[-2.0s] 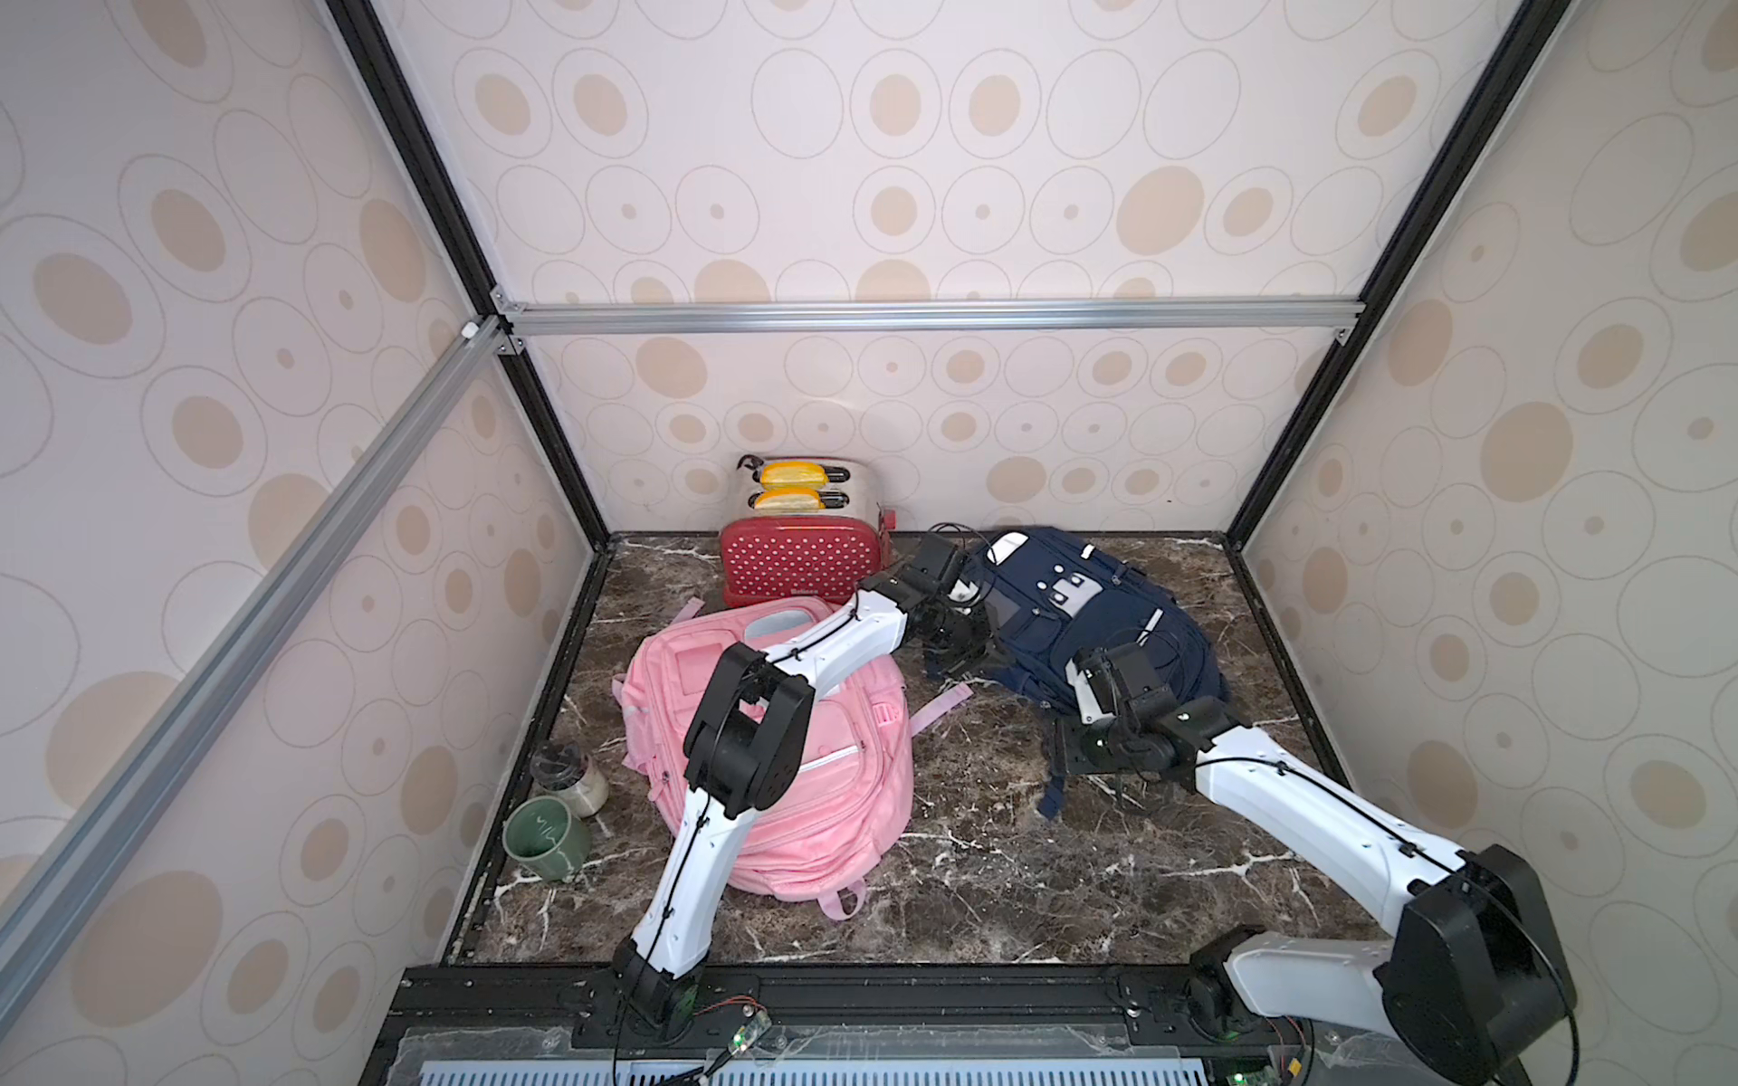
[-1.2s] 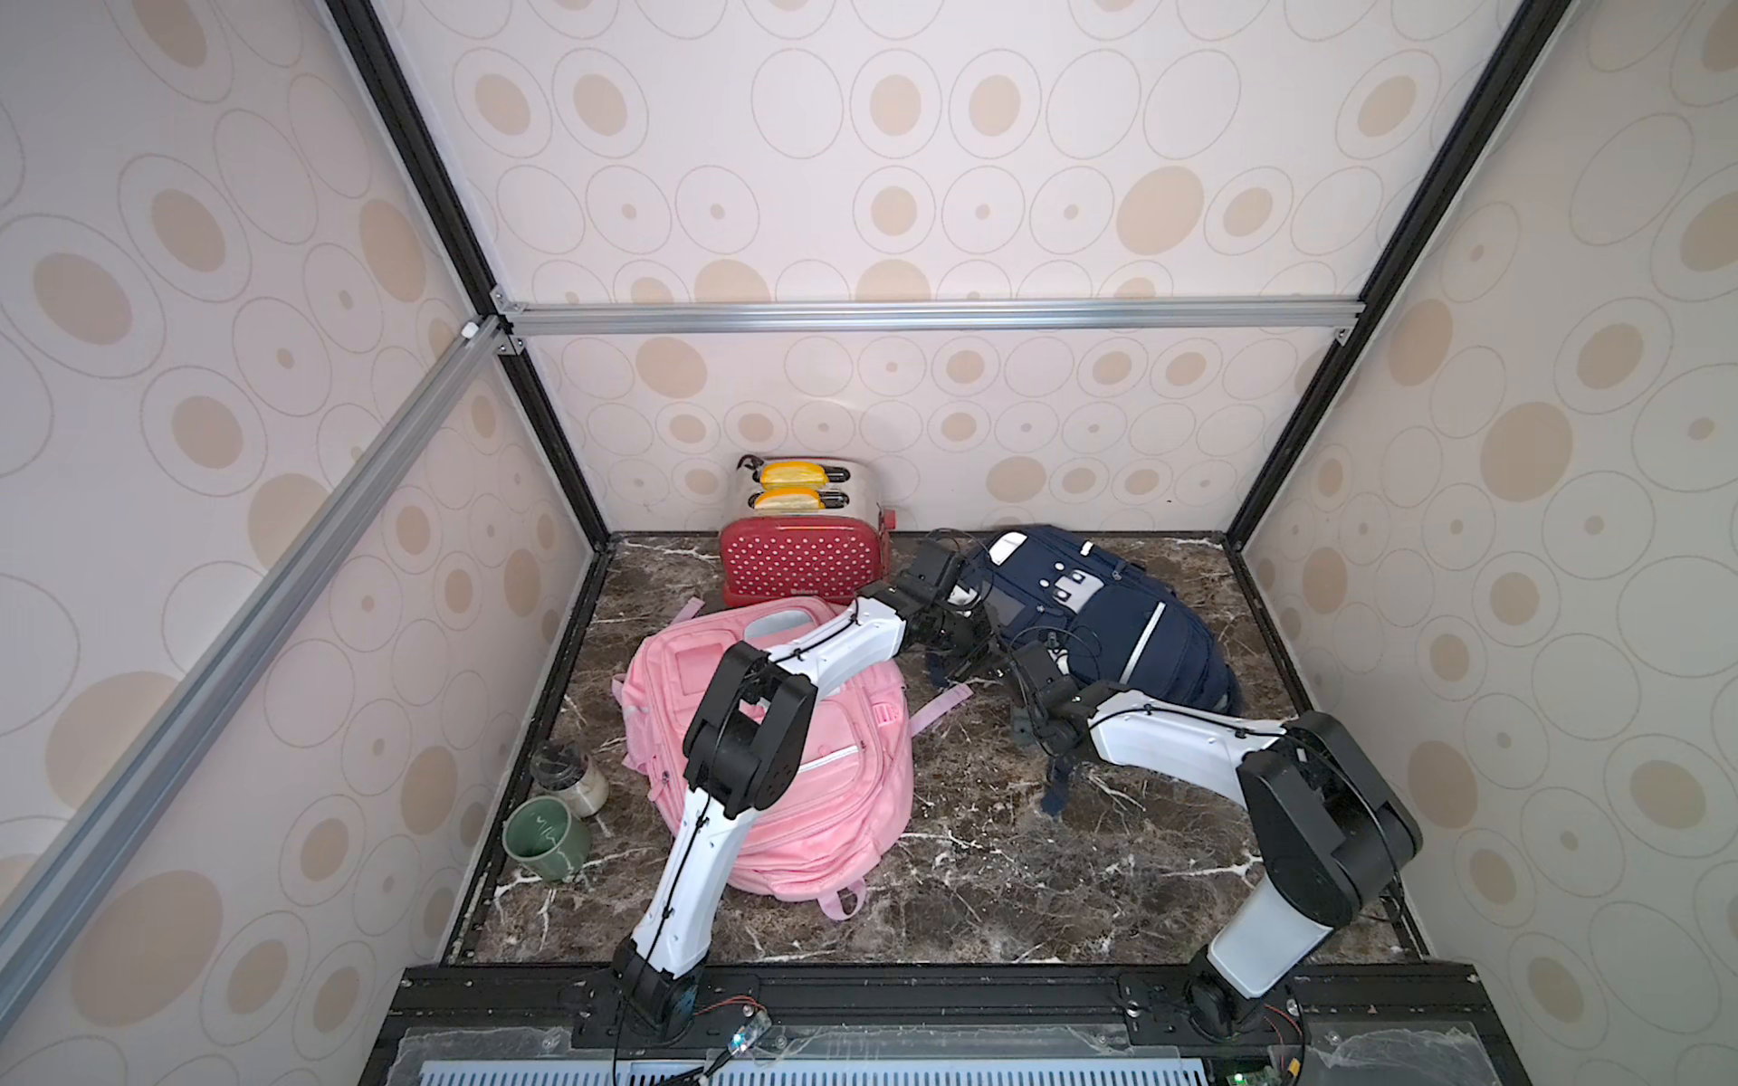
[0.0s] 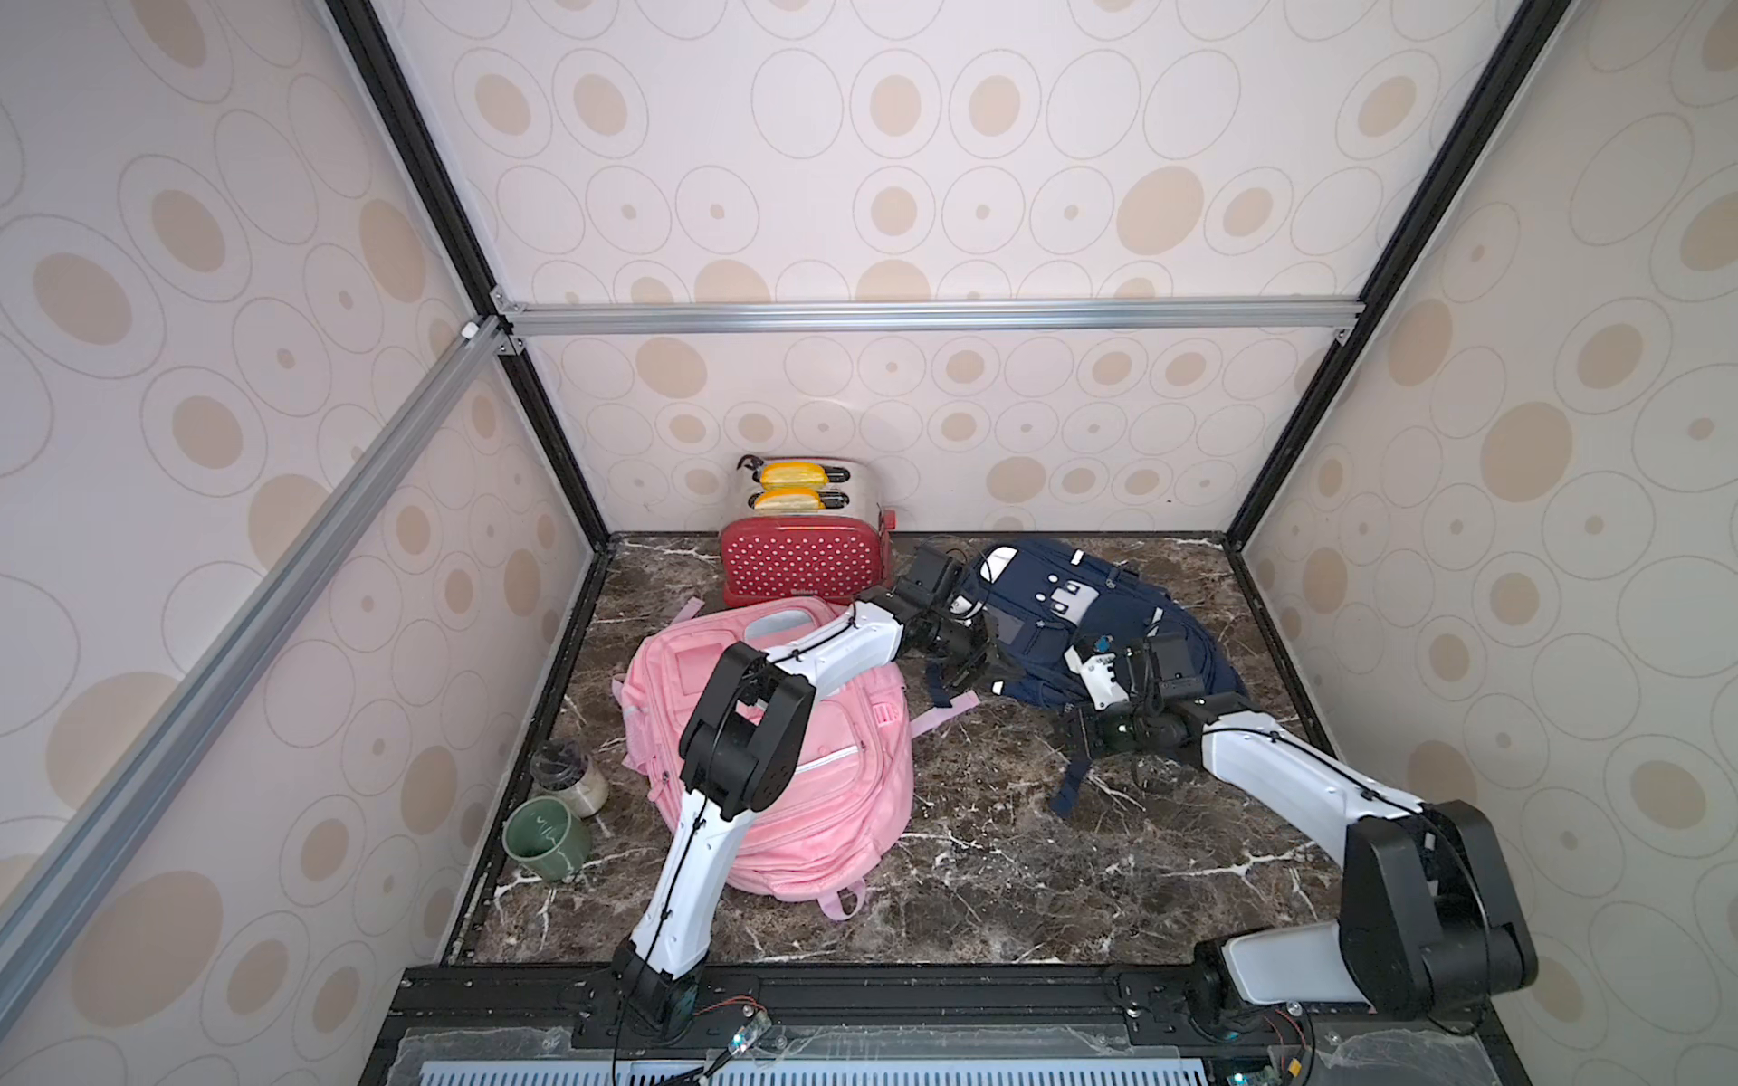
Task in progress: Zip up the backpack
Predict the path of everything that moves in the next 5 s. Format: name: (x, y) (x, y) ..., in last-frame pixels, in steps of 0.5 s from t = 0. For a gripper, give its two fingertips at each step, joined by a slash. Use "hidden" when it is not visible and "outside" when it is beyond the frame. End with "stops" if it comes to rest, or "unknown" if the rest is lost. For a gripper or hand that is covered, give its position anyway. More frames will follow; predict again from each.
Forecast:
robot's right gripper: (1058, 731)/(1062, 730) (1054, 737)/(1059, 737) (1058, 746)/(1075, 747) (1006, 733)/(1042, 733) (1023, 730)/(1059, 732) (1019, 715)/(1053, 717) (1014, 706)/(1044, 707) (1016, 716)/(1041, 716) (1024, 715)/(1037, 716) stops

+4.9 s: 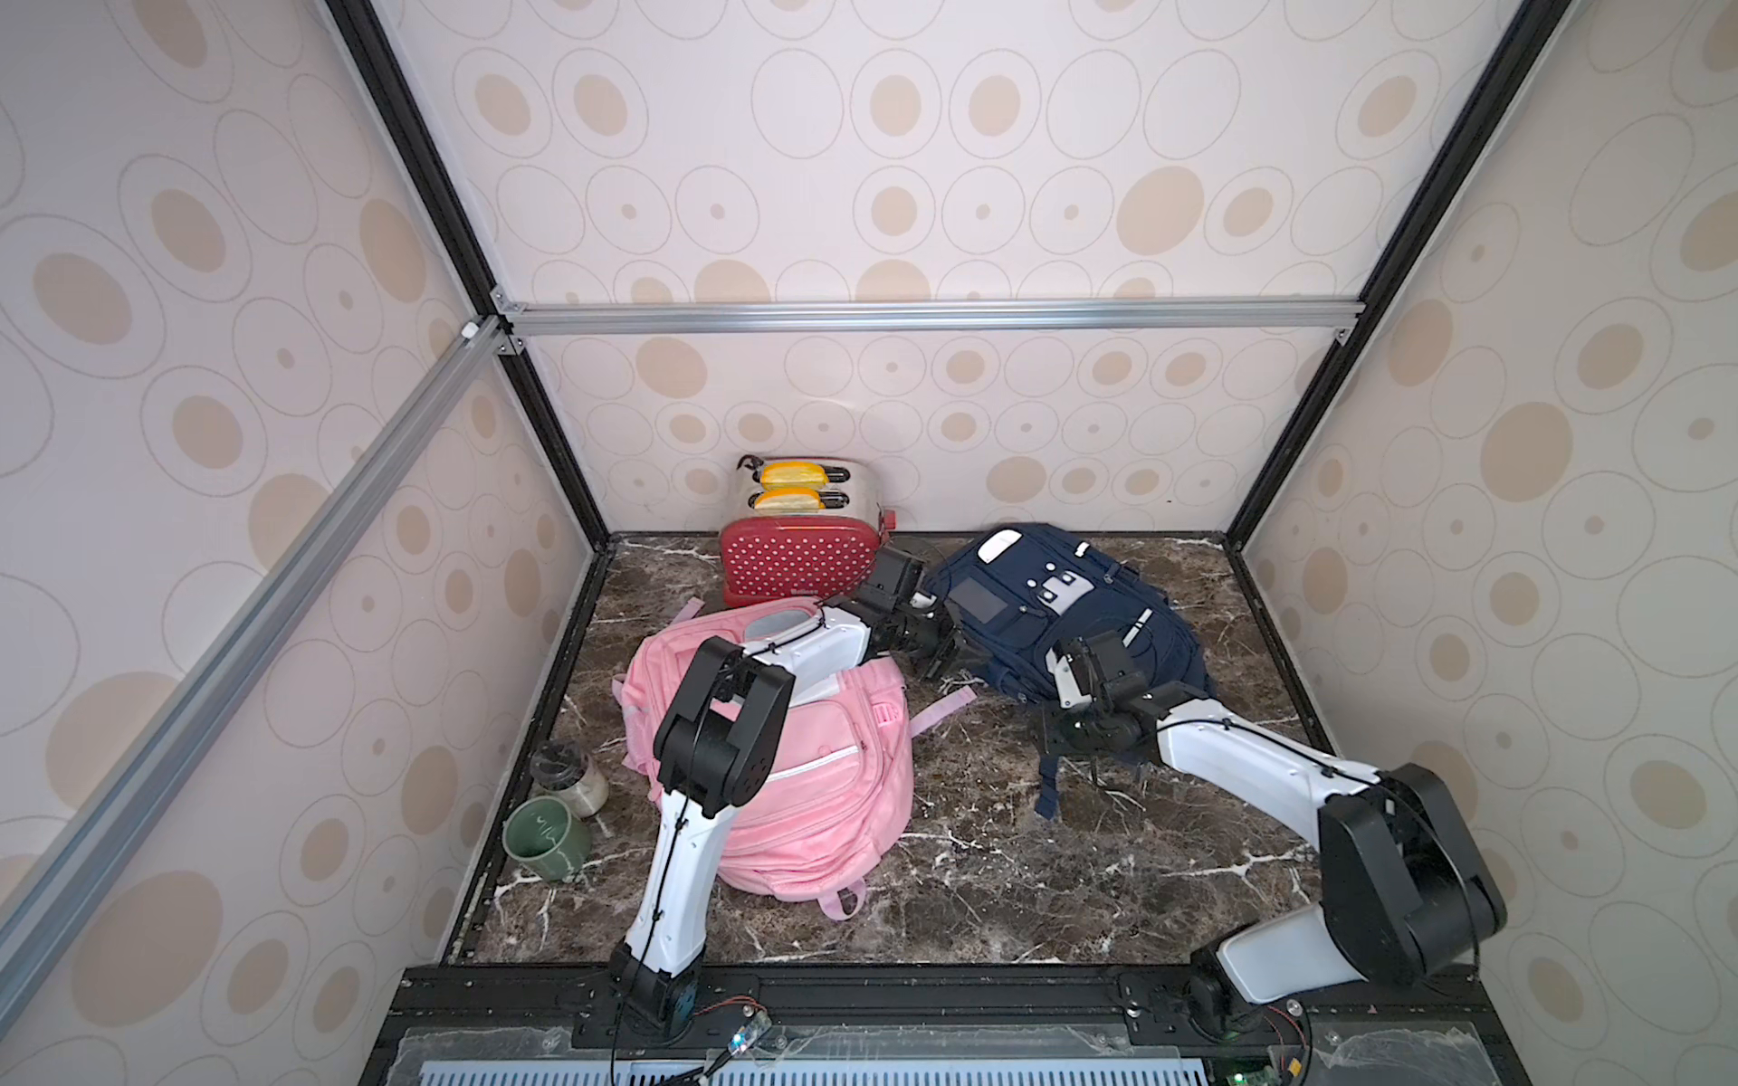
navy blue backpack: (1070, 633) (1070, 633) (1070, 628) (1069, 618) (1068, 618) (1070, 624) (1078, 641) (1086, 671) (1085, 681) stops
robot's left gripper: (991, 656)/(991, 656) (991, 655)/(992, 654) (992, 653)/(992, 653) (992, 649)/(992, 648) (994, 646)/(994, 645) (995, 648)/(995, 647) (993, 657)/(994, 657) (987, 666)/(988, 666) (980, 645)/(981, 644) (941, 639)/(959, 621) (964, 719)/(984, 701)
robot's right gripper: (1030, 733)/(1058, 733) (1020, 719)/(1043, 720) (1010, 717)/(1038, 717) (1009, 698)/(1034, 697) (1019, 692)/(1022, 692) (1040, 719)/(1044, 719) (1053, 748)/(1056, 748) (1067, 792)/(1071, 792) (1053, 799)/(1055, 799) (1026, 792)/(1028, 792) (1021, 773)/(1022, 773)

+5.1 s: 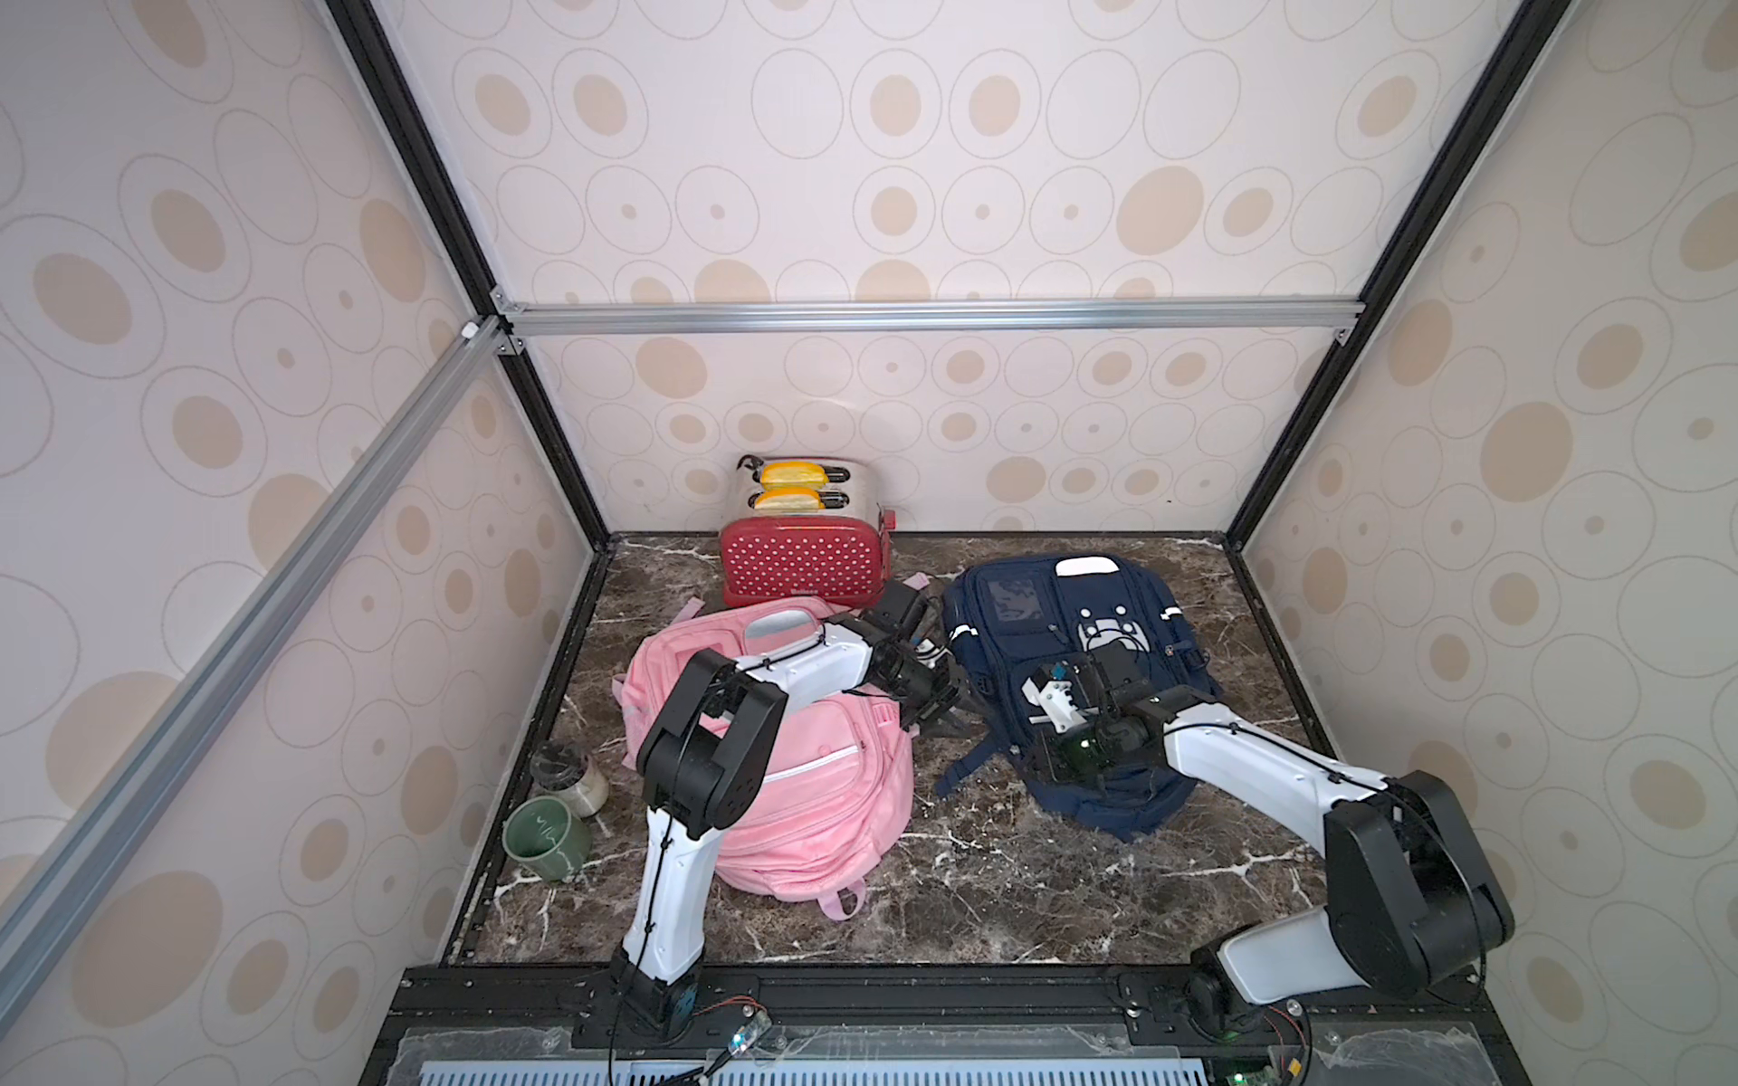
navy blue backpack: (1078, 690) (1075, 690) (1076, 693) (1078, 707) (1078, 715) (1073, 710) (1067, 705) (1065, 703) (1062, 709) (1054, 698) (1018, 671)
robot's left gripper: (970, 731)/(990, 713) (972, 733)/(990, 715) (984, 731)/(987, 728) (975, 727)/(976, 726) (946, 713)/(955, 706) (967, 770)/(986, 752) (976, 758)/(993, 739) (989, 751)/(990, 751) (969, 748)/(970, 747) (953, 729)/(953, 728) (936, 716)/(937, 715)
robot's right gripper: (1020, 773)/(1022, 773) (1015, 767)/(1017, 767) (1013, 774)/(1015, 774) (1045, 823)/(1047, 823) (1058, 837)/(1060, 837) (1032, 795)/(1034, 795) (1020, 786)/(1022, 785) (1008, 785)/(1010, 784) (1039, 823)/(1041, 822) (1093, 844)/(1095, 843) (1106, 782)/(1108, 782)

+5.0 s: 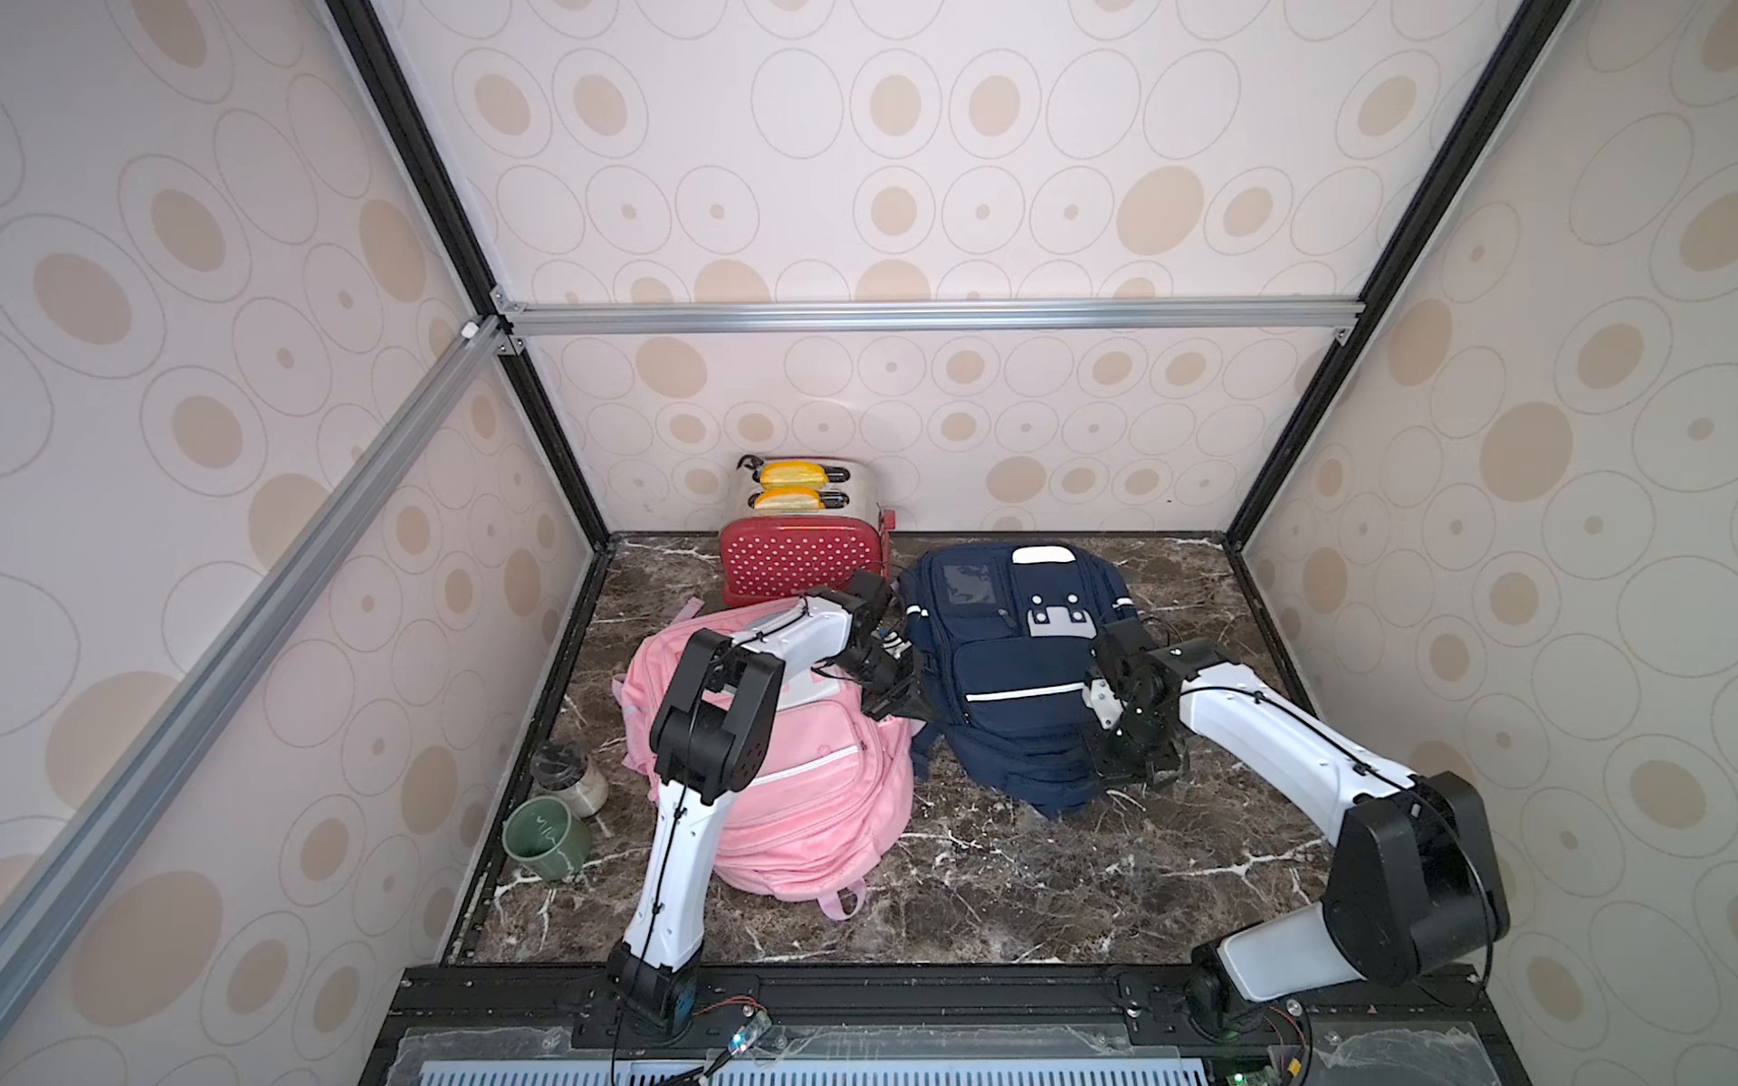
robot's left gripper: (936, 716)/(937, 715) (925, 713)/(941, 699) (972, 771)/(990, 750) (999, 775)/(1017, 750) (997, 759)/(1017, 726) (1005, 779)/(1025, 747) (991, 786)/(1010, 754) (1006, 771)/(1007, 770) (1002, 764)/(1003, 763) (998, 728)/(999, 726) (1008, 697)/(1009, 695)
robot's right gripper: (1106, 782)/(1108, 782) (1061, 783)/(1063, 783) (1032, 787)/(1034, 787) (1037, 784)/(1039, 783) (1038, 784)/(1040, 783) (1041, 788)/(1042, 787) (1039, 786)/(1041, 785) (1044, 787)/(1045, 786) (1069, 787)/(1071, 786) (1116, 766)/(1118, 765) (1168, 729)/(1171, 729)

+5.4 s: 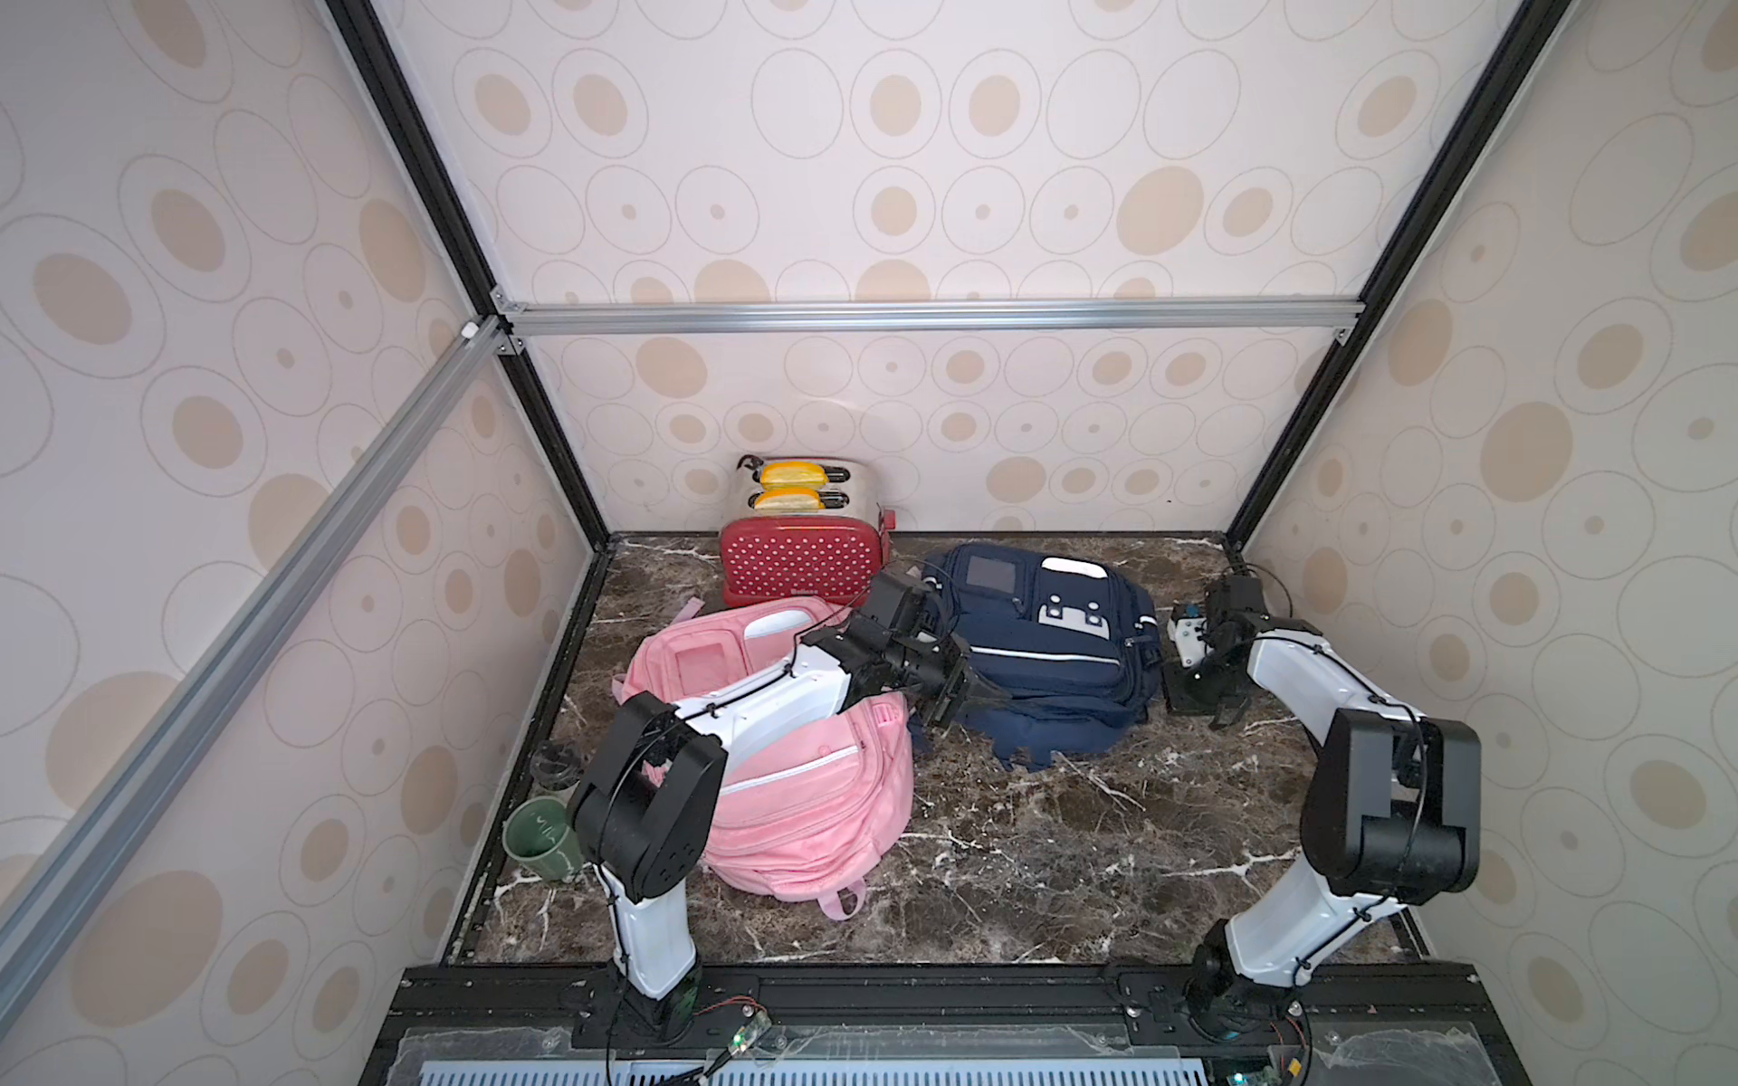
robot's left gripper: (1007, 699)/(1008, 698) (1006, 696)/(1007, 694) (1015, 684)/(1016, 682) (1021, 663)/(1022, 661) (1022, 660)/(1023, 658) (1023, 656)/(1023, 654) (1025, 648)/(1025, 646) (1010, 645)/(1010, 643) stops
robot's right gripper: (1178, 705)/(1180, 705) (1176, 643)/(1180, 643) (1154, 696)/(1183, 698) (1177, 695)/(1198, 696) (1161, 704)/(1175, 705) (1144, 705)/(1162, 704) (1151, 680)/(1152, 680) (1154, 677)/(1157, 678) (1143, 685)/(1160, 684) (1123, 699)/(1147, 692) (1160, 671)/(1171, 668)

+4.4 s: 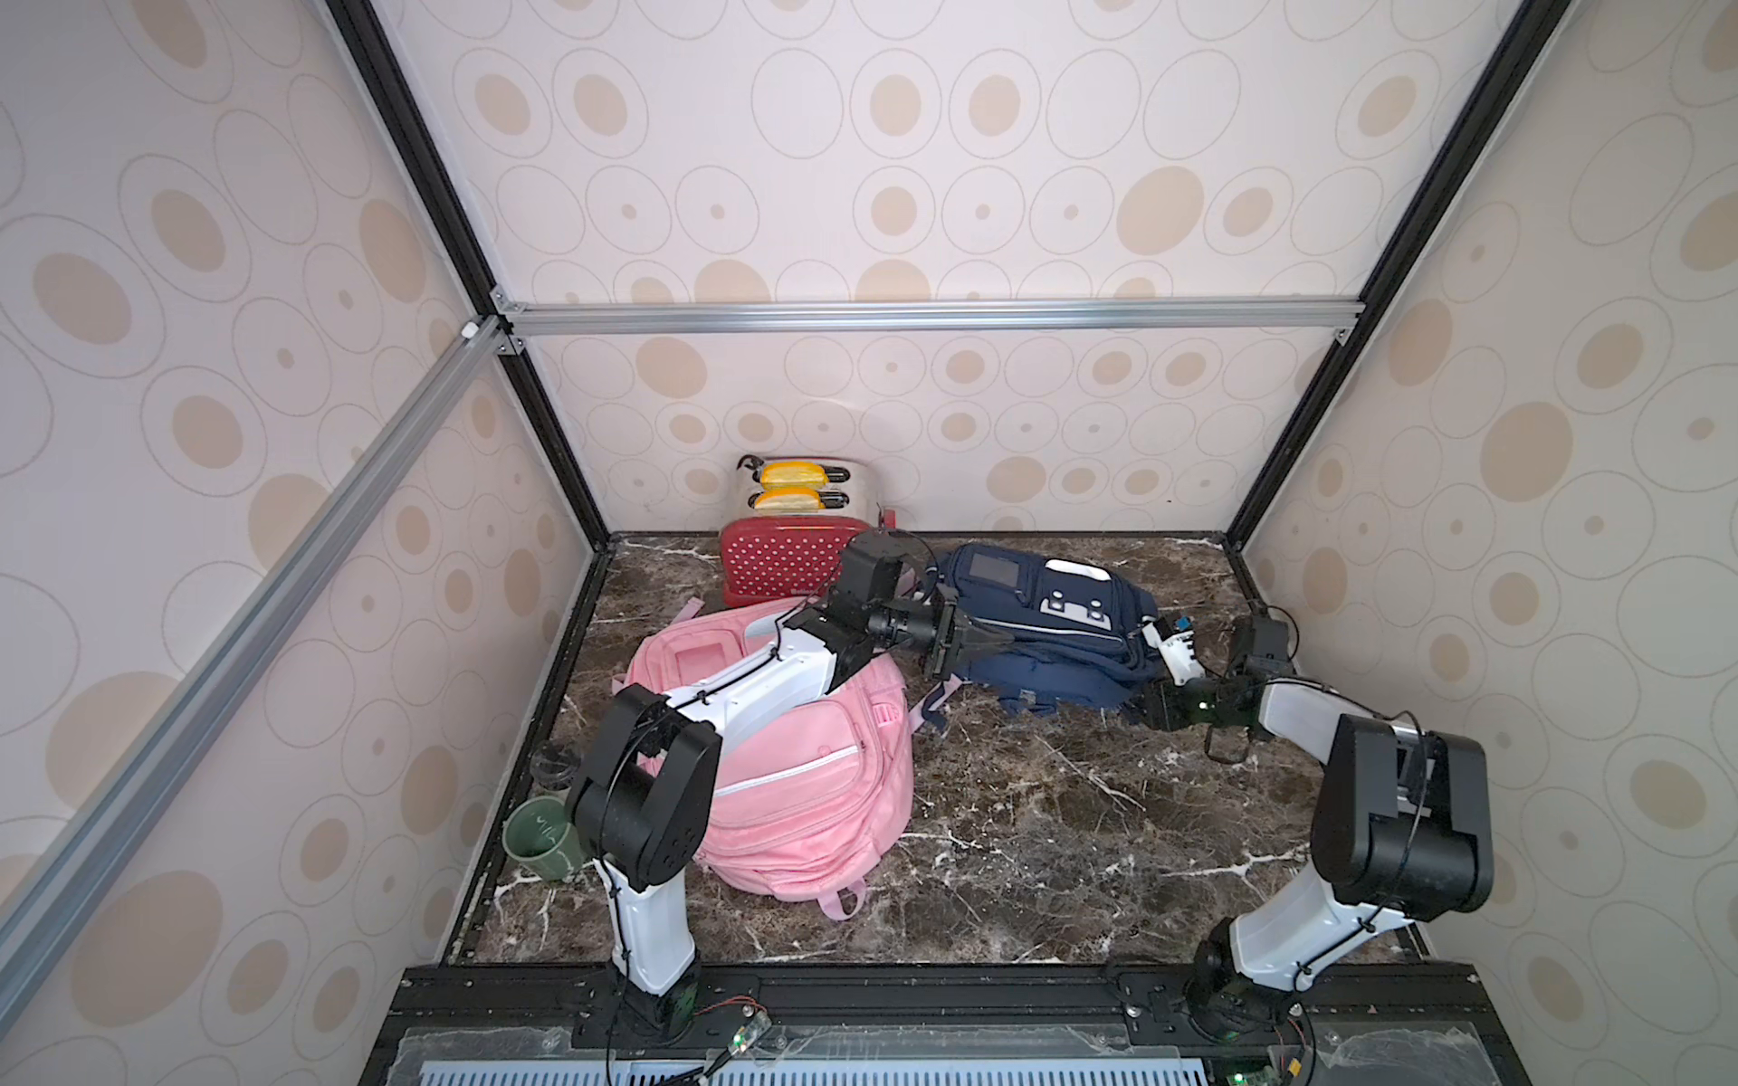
navy blue backpack: (1046, 630) (1046, 630) (1046, 629) (1044, 626) (1039, 621) (1040, 616) (1040, 619) (1034, 652) (1034, 665) (1031, 665) (1072, 677)
robot's left gripper: (1010, 642)/(1010, 640) (1011, 639)/(1011, 637) (1010, 640)/(1011, 638) (1011, 637)/(1012, 635) (1011, 635)/(1012, 633) (1011, 624)/(1011, 623) (1008, 630)/(1008, 629) (989, 708)/(997, 688) (959, 737)/(977, 724) (921, 716)/(939, 704) (904, 711)/(922, 700)
robot's right gripper: (1121, 700)/(1143, 694) (1155, 674)/(1175, 669) (1152, 677)/(1169, 672) (1149, 709)/(1180, 701) (1156, 654)/(1169, 650) (1167, 649)/(1169, 648) (1146, 673)/(1174, 668) (1170, 682)/(1203, 681) (1144, 686)/(1174, 696) (1119, 696)/(1141, 710) (1140, 694)/(1141, 695)

